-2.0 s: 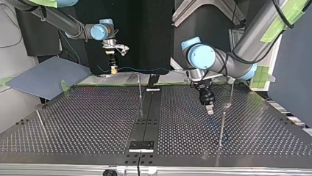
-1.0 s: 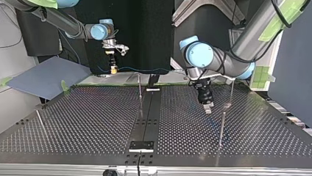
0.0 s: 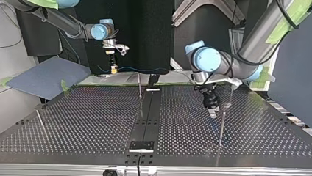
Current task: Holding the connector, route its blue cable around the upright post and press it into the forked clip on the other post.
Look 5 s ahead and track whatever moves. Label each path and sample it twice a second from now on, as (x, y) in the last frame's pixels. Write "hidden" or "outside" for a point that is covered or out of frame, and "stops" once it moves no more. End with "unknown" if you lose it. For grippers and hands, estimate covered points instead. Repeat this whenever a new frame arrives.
robot's left gripper: (215, 113) (215, 113) (212, 109) (211, 110) (212, 113) (210, 110) (210, 108) (209, 102) (206, 100) (204, 94) (202, 91)

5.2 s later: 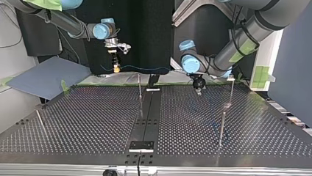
robot's left gripper: (201, 91) (200, 91) (195, 89) (193, 82) (198, 77) (198, 71) (190, 72) (182, 70) (180, 69) (173, 73) (167, 77)

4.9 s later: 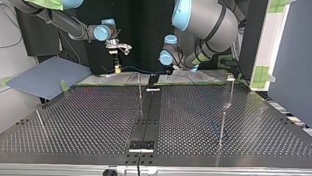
robot's left gripper: (168, 76) (164, 76) (164, 76) (166, 79) (164, 77) (157, 72) (161, 73) (158, 74) (157, 74) stops
robot's right gripper: (119, 69) (119, 69) (120, 70) (121, 70) (122, 71) (124, 72) (125, 71) (124, 71) (123, 71) (121, 72) (118, 74)

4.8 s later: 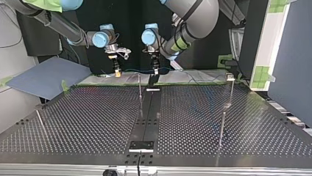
thin blue cable: (170, 70) (168, 69) (167, 69) (166, 70) (166, 71) (165, 73) (164, 74) (164, 75) (164, 76) (164, 77) (164, 78)
robot's left gripper: (156, 73) (154, 72) (151, 72) (149, 73) (147, 76) (145, 77) (145, 80) (147, 80) (148, 80) (149, 81) (151, 84)
robot's right gripper: (119, 73) (117, 74) (114, 76) (112, 77) (112, 78) (111, 79) (109, 80) stops

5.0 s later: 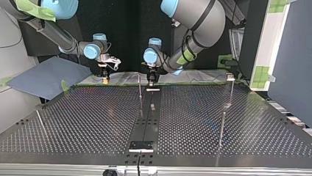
robot's left gripper: (151, 84) (153, 84) (148, 80) (145, 75) (145, 76) (142, 75) (144, 73) (144, 73) (143, 73) (144, 71) (144, 68)

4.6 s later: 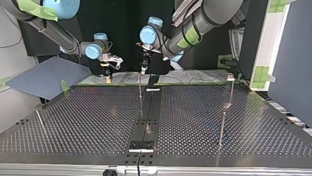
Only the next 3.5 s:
robot's left gripper: (143, 71) (144, 67) (152, 69) (162, 64) (167, 62) (170, 63) (174, 59) (177, 57)

